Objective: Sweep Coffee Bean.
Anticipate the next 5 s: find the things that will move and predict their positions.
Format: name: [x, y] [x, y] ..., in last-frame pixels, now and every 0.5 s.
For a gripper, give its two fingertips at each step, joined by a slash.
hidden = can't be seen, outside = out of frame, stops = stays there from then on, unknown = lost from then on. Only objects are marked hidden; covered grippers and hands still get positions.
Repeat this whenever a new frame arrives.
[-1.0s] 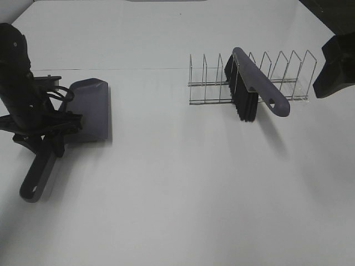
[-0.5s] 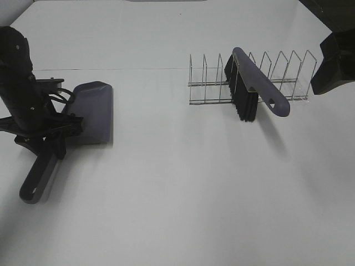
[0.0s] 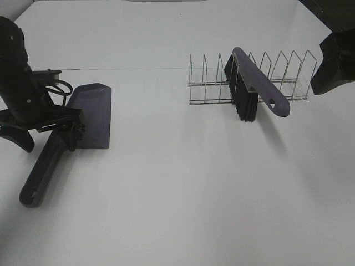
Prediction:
right gripper: [311, 83]/[315, 94] [308, 74]/[312, 86] [306, 66]/[310, 79] [309, 60]/[312, 73] [330, 71]/[333, 86] outside outside outside outside outside outside

